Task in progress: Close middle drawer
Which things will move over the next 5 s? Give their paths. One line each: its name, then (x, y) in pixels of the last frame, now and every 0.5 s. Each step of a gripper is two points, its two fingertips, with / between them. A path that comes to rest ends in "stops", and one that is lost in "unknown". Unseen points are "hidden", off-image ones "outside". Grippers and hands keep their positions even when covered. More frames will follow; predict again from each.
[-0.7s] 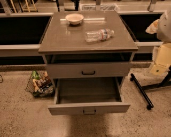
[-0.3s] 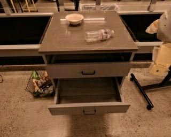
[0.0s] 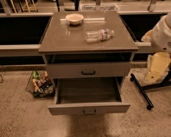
robot gripper: (142, 40)/(146, 82) (127, 63)/(133, 101) (120, 76)/(126, 112) (115, 85)/(122, 119) (109, 98)/(118, 129) (105, 111)/(110, 127) (105, 119)/(107, 125) (106, 121)/(107, 123) (107, 117)/(109, 119) (108, 114)/(110, 117) (107, 113)/(110, 120)

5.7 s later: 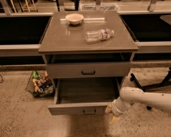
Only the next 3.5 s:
grey drawer with black handle: (89, 96) (89, 95) (88, 93) (88, 92) (88, 92) (88, 91) (88, 90) (88, 89)
robot gripper: (106, 112)/(110, 123) (108, 105)/(116, 127) (111, 101)/(119, 127) (111, 102)/(116, 119) (111, 104)/(113, 109) (111, 102)/(113, 105) (111, 100)/(112, 102) (111, 99)/(112, 100)

